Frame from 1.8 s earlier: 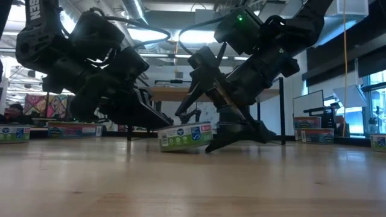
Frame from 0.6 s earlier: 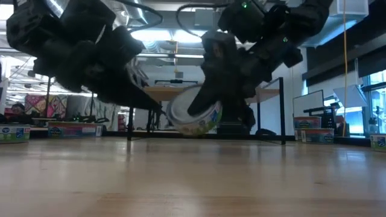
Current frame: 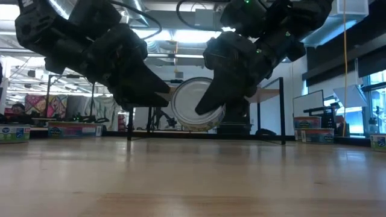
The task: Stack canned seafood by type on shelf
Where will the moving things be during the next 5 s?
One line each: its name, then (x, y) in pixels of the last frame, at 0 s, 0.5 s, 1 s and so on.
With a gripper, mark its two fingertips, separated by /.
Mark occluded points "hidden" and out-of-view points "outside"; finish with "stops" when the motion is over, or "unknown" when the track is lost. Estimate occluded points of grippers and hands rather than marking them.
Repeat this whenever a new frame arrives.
green tuna can: (198, 104) (188, 91) (184, 84) (177, 72) (167, 52) (165, 59) (167, 72) (168, 74) stops
robot's left gripper: (168, 105)/(169, 92) (179, 91)/(179, 74) (180, 87)/(179, 76) (174, 79)/(174, 70) (160, 54)/(162, 49) (159, 54)/(164, 50) (163, 76)/(168, 71) (164, 76)/(169, 71) (166, 77)/(171, 71) (163, 78)/(170, 71) (161, 79)/(168, 72)
robot's right gripper: (197, 110)/(200, 117) (186, 96)/(188, 103) (180, 83)/(181, 92) (200, 76)/(201, 89) (235, 97)/(234, 103) (234, 107)/(232, 110) (233, 119)/(231, 121) stops

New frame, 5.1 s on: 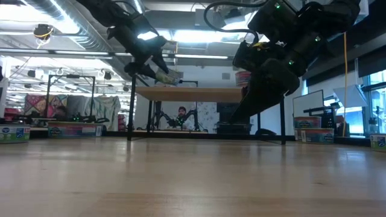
green tuna can: (10, 134) (10, 134) (10, 134) (10, 134) (10, 134) (10, 134) (10, 134) (10, 134) (11, 134) (24, 135) (75, 138)
robot's left gripper: (160, 80)/(168, 73) (161, 74)/(168, 67) (159, 75)/(167, 69) (174, 42)/(177, 35) (165, 18)/(164, 2) (99, 39)/(96, 29) (30, 81)/(31, 88) (12, 103)/(10, 107) (6, 118)/(6, 118) (21, 125)/(21, 125) (86, 124)/(86, 124)
robot's right gripper: (231, 121)/(229, 122) (230, 120)/(229, 122) (229, 118)/(227, 120) (228, 118)/(227, 120) (227, 116)/(227, 119) (214, 99)/(215, 105) (209, 90)/(210, 98) stops

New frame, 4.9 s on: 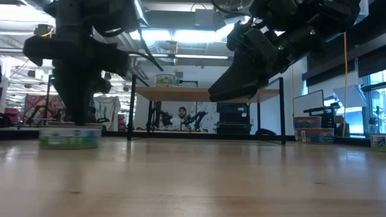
green tuna can: (69, 137) (96, 139) (120, 141) (126, 142) (126, 142) (126, 142) (126, 142) (126, 142) (124, 142) (127, 133) (127, 131)
robot's left gripper: (80, 125)/(80, 125) (105, 136)/(105, 136) (169, 104)/(169, 104) (114, 38)/(113, 38) (109, 85)/(103, 78) (93, 76)/(77, 65) (69, 103)/(59, 94) (69, 106)/(60, 97) (71, 106)/(63, 97) (82, 110)/(77, 97) (86, 108)/(74, 100)
robot's right gripper: (209, 92)/(211, 99) (210, 92)/(211, 99) (209, 92)/(211, 99) (207, 88)/(209, 96) (201, 76)/(203, 86) (163, 61)/(163, 74) (147, 104)/(149, 107) (149, 115)/(150, 117) (149, 128)/(150, 129) (160, 142)/(161, 141) (159, 138)/(159, 138)

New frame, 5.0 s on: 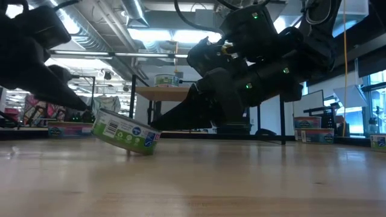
green tuna can: (127, 131) (127, 131) (126, 133) (126, 131) (132, 120) (158, 93) (183, 65) (196, 46) (168, 65) (162, 78) (162, 79)
robot's left gripper: (86, 108)/(74, 100) (111, 86)/(84, 108) (112, 117)/(80, 149) (133, 118)/(106, 148) (130, 119)/(117, 134) (143, 98)/(136, 110) (183, 51)/(186, 58) (193, 42)/(196, 48) (167, 61)/(167, 67) (160, 74)/(160, 79) (159, 76)/(159, 82)
robot's right gripper: (159, 138)/(159, 138) (159, 138)/(159, 138) (158, 138)/(159, 137) (159, 138)/(159, 138) (157, 135)/(158, 134) (201, 107)/(200, 108) (241, 127)/(240, 126) (247, 142)/(247, 141) (238, 150)/(238, 149) stops

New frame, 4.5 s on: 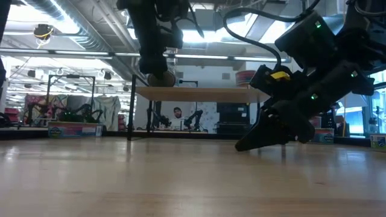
robot's left gripper: (160, 74)/(160, 79) (159, 76)/(159, 82) (161, 79)/(163, 86) (166, 73)/(167, 76) (153, 49)/(149, 46) (85, 10)/outside outside outside outside outside (54, 126)/(51, 126)
robot's right gripper: (237, 150)/(237, 149) (237, 150)/(237, 149) (237, 150)/(237, 149) (237, 150)/(237, 149) (237, 150)/(237, 149) (224, 125)/(223, 126) (214, 97)/(213, 99) (208, 104)/(207, 106) (208, 105)/(207, 107) (208, 106)/(207, 108) (210, 111)/(209, 112)

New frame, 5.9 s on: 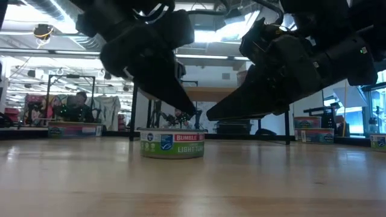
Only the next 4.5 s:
robot's left gripper: (194, 113)/(193, 113) (165, 77)/(160, 71) (105, 79)/(95, 70) (125, 89)/(119, 82) (134, 92)/(131, 87) (135, 92)/(133, 87) (135, 92)/(132, 87) (135, 91)/(132, 87) (135, 92)/(132, 87) (138, 82)/(127, 78)
robot's right gripper: (209, 114)/(209, 116) (190, 95)/(192, 101) (164, 68)/(172, 79) (188, 110)/(191, 111) (192, 110)/(192, 110) (192, 118)/(193, 119) (184, 122)/(187, 124) (183, 136)/(187, 137) (189, 145)/(191, 144) (190, 139)/(191, 139)

